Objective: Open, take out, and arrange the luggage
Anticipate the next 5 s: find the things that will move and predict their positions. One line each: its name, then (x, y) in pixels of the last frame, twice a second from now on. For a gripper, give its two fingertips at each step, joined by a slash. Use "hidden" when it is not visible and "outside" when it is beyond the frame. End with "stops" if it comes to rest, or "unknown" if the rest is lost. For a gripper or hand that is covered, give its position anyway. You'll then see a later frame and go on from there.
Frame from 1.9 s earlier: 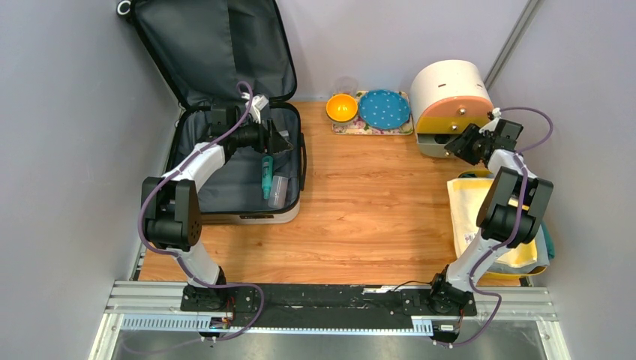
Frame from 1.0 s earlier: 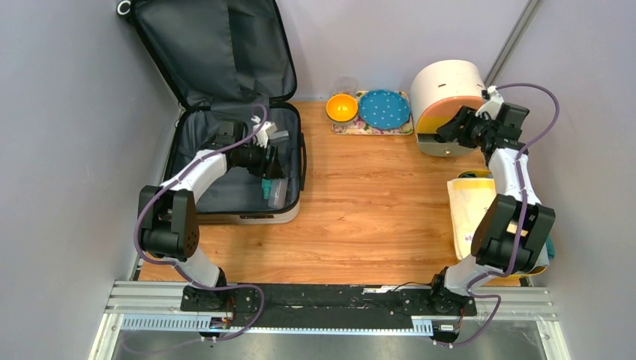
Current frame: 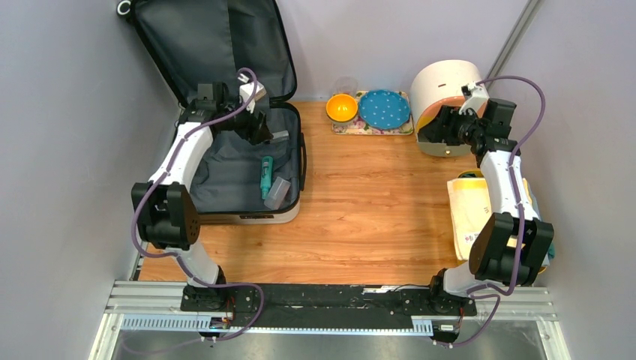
small clear bottle: (280, 136) (280, 136) (290, 141) (303, 148) (316, 154) (323, 165) (332, 172) (344, 164) hidden hidden hidden
robot's left gripper: (262, 126)/(274, 137) (266, 134)/(274, 145) (269, 136)/(273, 143) (272, 129)/(276, 134) (306, 161)/(309, 163) (323, 179)/(326, 179) (325, 181)/(328, 180) (310, 168)/(318, 166) (302, 158)/(311, 156) stops
robot's right gripper: (420, 130)/(438, 131) (421, 130)/(439, 130) (418, 130)/(436, 129) (391, 136)/(407, 125) (351, 155)/(353, 131) (342, 179)/(336, 163) (335, 177)/(331, 168) (365, 159)/(363, 154) (435, 143)/(436, 136) (439, 142)/(441, 131) (438, 140)/(442, 127)

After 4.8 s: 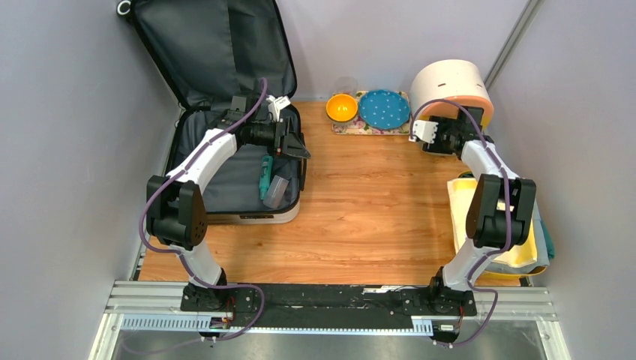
robot's left gripper: (302, 158)/(311, 156) (298, 157)/(307, 156) (295, 152)/(304, 151) (294, 150)/(303, 149) (295, 154)/(303, 152) (293, 151)/(301, 150) (292, 151)/(300, 149) (292, 150)/(300, 148) (290, 156)/(298, 155) (281, 159)/(292, 160) (270, 176)/(281, 179)
robot's right gripper: (439, 142)/(443, 125) (439, 144)/(440, 140) (436, 150)/(436, 149) (436, 138)/(437, 134) (451, 114)/(466, 108) (449, 126)/(460, 130) (445, 125)/(454, 129) (449, 123)/(453, 125) (454, 139)/(458, 141) (453, 137)/(468, 145) (455, 128)/(475, 136)

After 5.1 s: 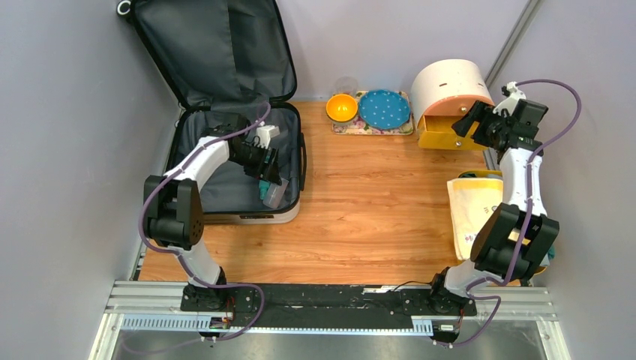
clear plastic box: (276, 192) (280, 182) (285, 152) (310, 138) (315, 139) (315, 138) (315, 137) (387, 124) hidden hidden hidden
robot's left gripper: (271, 180)/(282, 184) (278, 190)/(288, 194) (287, 151)/(294, 151) (311, 133)/(316, 132) (318, 136)/(323, 135) (319, 134)/(323, 133) (318, 133)/(323, 131) (307, 131)/(314, 128) (306, 135)/(313, 133) stops
robot's right gripper: (454, 126)/(475, 133) (434, 121)/(456, 124) (378, 121)/(396, 116) (312, 143)/(328, 131) (311, 147)/(325, 136) (311, 147)/(323, 138) (313, 145)/(322, 138) (362, 137)/(372, 129) (453, 126)/(461, 112) (454, 129)/(461, 107) (453, 128)/(457, 119)

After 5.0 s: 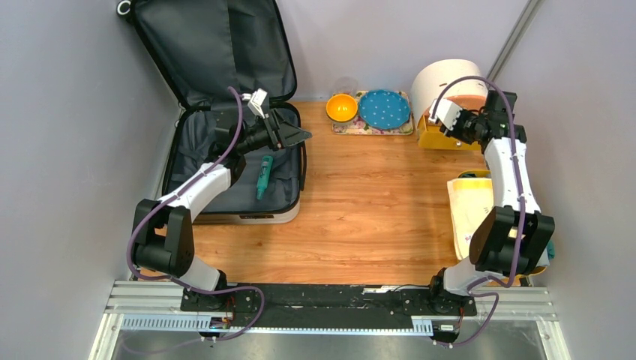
robot's left gripper: (303, 136)/(311, 134) (300, 140)/(308, 137) (300, 142)/(308, 139) (299, 144)/(308, 142) (298, 144)/(307, 141) (297, 145)/(306, 143) (290, 147)/(300, 145) (271, 159)/(284, 159) (256, 160)/(266, 173) (253, 181)/(267, 187) (261, 180)/(267, 180)
robot's right gripper: (452, 130)/(456, 124) (448, 143)/(450, 140) (444, 128)/(451, 121) (461, 105)/(481, 102) (461, 106)/(478, 110) (460, 107)/(466, 109) (464, 113)/(468, 115) (465, 121)/(469, 123) (459, 118)/(480, 127) (455, 108)/(480, 114) (409, 117)/(432, 106)

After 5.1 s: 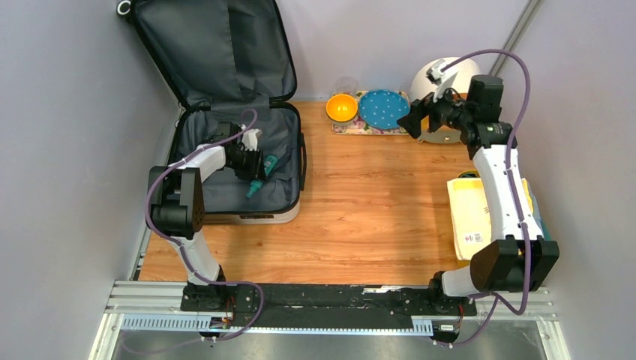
teal tube: (261, 175) (299, 166) (311, 180) (315, 183) (351, 154) (429, 103) (464, 90) (465, 99) (461, 105) stops
robot's left gripper: (261, 180)/(267, 180) (297, 170)/(300, 170) (316, 186)/(318, 187) (322, 187)/(324, 187) (304, 161)/(309, 160) (287, 141)/(293, 139) stops
robot's right gripper: (397, 121)/(418, 105) (340, 158)/(340, 133) (338, 183)/(331, 167) (334, 178)/(329, 169) (363, 157)/(361, 149) (476, 104)/(479, 95) (495, 96)/(496, 88) (493, 101)/(493, 93) (484, 106)/(484, 95) (487, 94)/(491, 69) (496, 90)/(522, 78)

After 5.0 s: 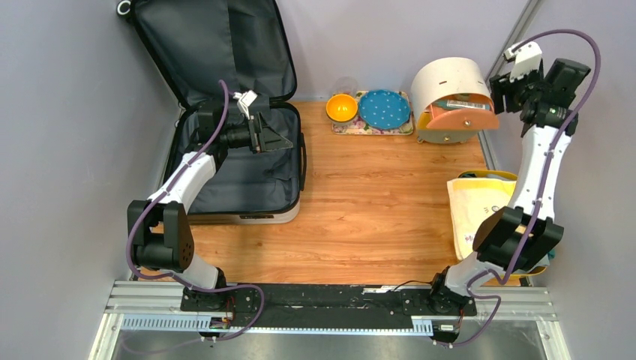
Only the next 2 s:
salmon pink drawer: (463, 113) (461, 109) (459, 104) stops
robot's left gripper: (286, 145)/(292, 144) (284, 145)/(292, 145) (282, 150)/(291, 150) (275, 145)/(288, 146) (252, 147)/(272, 147)
robot's right gripper: (492, 96)/(516, 86) (460, 125)/(474, 127) (452, 105)/(465, 106) (451, 101)/(471, 101) (442, 120)/(467, 117)

